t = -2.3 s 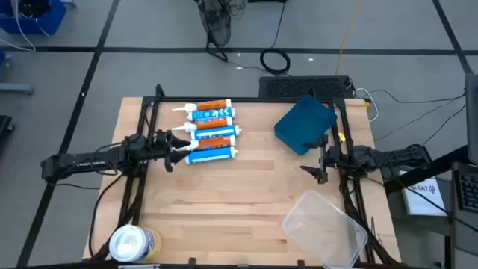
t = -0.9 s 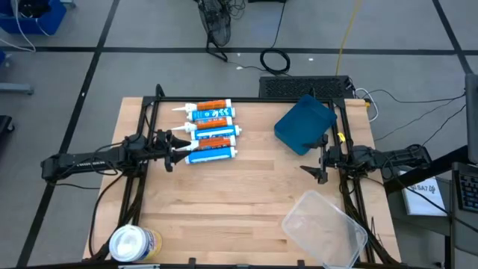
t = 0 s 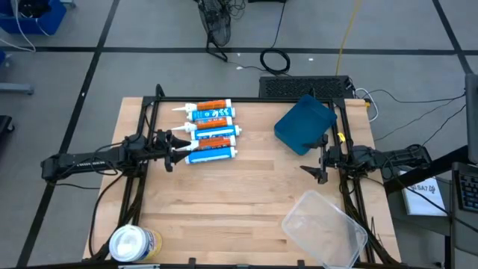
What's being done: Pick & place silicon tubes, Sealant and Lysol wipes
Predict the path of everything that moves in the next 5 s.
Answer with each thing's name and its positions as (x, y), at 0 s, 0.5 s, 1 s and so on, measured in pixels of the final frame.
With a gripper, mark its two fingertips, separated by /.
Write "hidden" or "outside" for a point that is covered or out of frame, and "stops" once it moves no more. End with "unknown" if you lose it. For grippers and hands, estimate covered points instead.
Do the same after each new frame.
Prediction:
robot's left gripper: (193, 144)/(193, 152) (193, 144)/(193, 152) (193, 144)/(193, 152) (189, 131)/(191, 139) (188, 129)/(191, 138) (199, 137)/(202, 148) (213, 151)/(213, 162) (207, 152)/(208, 162) (206, 154)/(207, 165) (204, 159)/(207, 169) (202, 163)/(208, 172)

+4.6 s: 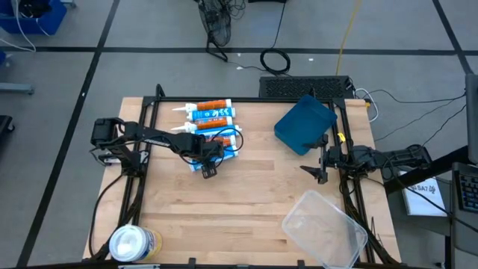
blue silicone tube: (214, 159) (214, 162) (221, 169) (237, 178) (250, 174) (257, 160) stops
robot's left gripper: (204, 160)/(207, 169) (201, 163)/(208, 173) (212, 170)/(215, 179) (236, 173)/(233, 184) (255, 168)/(249, 179) (264, 159)/(258, 170) (264, 157)/(259, 168) stops
robot's right gripper: (299, 167)/(300, 148) (299, 167)/(300, 148) (299, 167)/(300, 148) (299, 167)/(300, 148) (299, 167)/(300, 148) (301, 162)/(301, 145) (303, 161)/(301, 144) (288, 156)/(292, 139) (258, 167)/(262, 145) (254, 162)/(256, 149) (256, 161)/(258, 150)

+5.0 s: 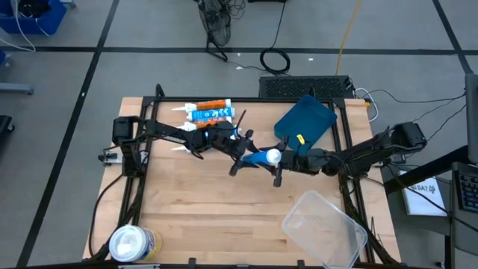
blue silicone tube: (260, 158) (273, 160) (289, 191) (309, 209) (329, 227) (326, 229) (323, 229) stops
robot's left gripper: (264, 155)/(260, 165) (263, 155)/(259, 168) (263, 155)/(260, 165) (263, 155)/(260, 166) (263, 155)/(260, 166) (263, 155)/(260, 165) (263, 155)/(260, 166) (263, 156)/(260, 165) (260, 155)/(257, 166) (213, 136)/(215, 145) (203, 141)/(206, 151)
robot's right gripper: (256, 161)/(258, 150) (270, 167)/(271, 154) (278, 195)/(279, 182) (302, 215)/(307, 206) (313, 218)/(320, 210) (319, 218)/(328, 209) (310, 221)/(326, 207) (285, 206)/(293, 186) (264, 175)/(274, 155) (259, 178)/(263, 157) (258, 179)/(262, 157)

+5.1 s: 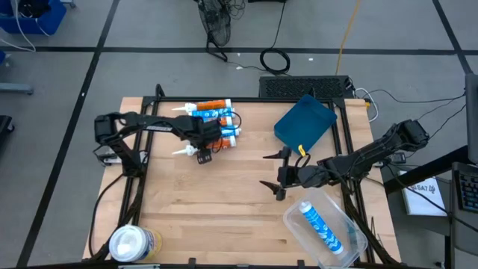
orange sealant tube with nozzle: (208, 146) (210, 152) (213, 159) (214, 162) (214, 162) (214, 162) (214, 162) (214, 162) (214, 162) (216, 157) (228, 156)
robot's left gripper: (203, 142)/(205, 153) (203, 151)/(205, 161) (207, 162)/(208, 172) (208, 162)/(209, 172) (209, 161)/(210, 172) (210, 161)/(210, 172) (210, 162)/(210, 172) (210, 162)/(210, 172) (210, 161)/(210, 172) (212, 152)/(212, 162) (233, 149)/(232, 160)
robot's right gripper: (259, 180)/(262, 158) (258, 181)/(262, 159) (258, 180)/(261, 158) (257, 177)/(261, 155) (257, 177)/(261, 155) (257, 177)/(261, 155) (257, 177)/(261, 155) (257, 177)/(261, 155) (257, 177)/(261, 155) (256, 171)/(261, 150) (251, 162)/(258, 142)

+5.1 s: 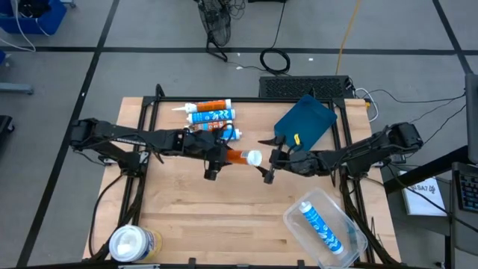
orange sealant tube with nozzle: (230, 156) (234, 154) (237, 153) (240, 153) (250, 148) (271, 136) (293, 124) (299, 120) (302, 118) (302, 117) (299, 120)
robot's left gripper: (235, 151)/(233, 162) (238, 150)/(236, 161) (241, 148)/(239, 160) (245, 149)/(243, 160) (244, 147)/(243, 158) (240, 141)/(240, 158) (237, 144)/(237, 156) stops
robot's right gripper: (250, 161)/(257, 141) (247, 166)/(248, 143) (247, 163)/(249, 140) (240, 159)/(242, 137) (239, 154)/(240, 143) (264, 119)/(271, 111) (286, 110)/(294, 104) (290, 104)/(297, 98) (287, 103)/(294, 97) (284, 107)/(299, 96) (278, 112)/(293, 100)

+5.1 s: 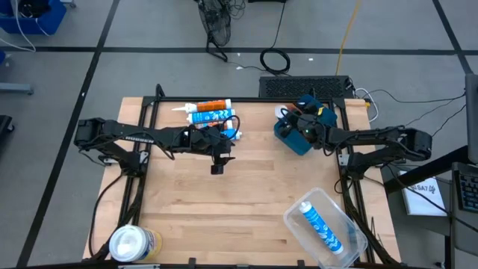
blue silicone tube: (216, 137) (216, 137) (216, 137) (216, 137) (216, 137) (217, 139) (220, 152) (221, 156) (221, 159) (221, 161) (221, 164)
robot's left gripper: (236, 145)/(236, 157) (236, 145)/(236, 157) (236, 145)/(236, 157) (226, 147)/(227, 159) (207, 130)/(212, 139) (209, 138)/(212, 146) (211, 153)/(214, 162) (211, 150)/(215, 164) (213, 154)/(216, 168) (214, 157)/(216, 170) (216, 157)/(217, 170)
robot's right gripper: (278, 113)/(292, 101) (277, 113)/(291, 102) (270, 121)/(282, 109) (259, 140)/(265, 125) (257, 155)/(259, 136) (258, 161)/(258, 141) (258, 161)/(258, 141) (258, 161)/(258, 141) (259, 174)/(257, 153) (260, 180)/(257, 160) (260, 180)/(258, 160)

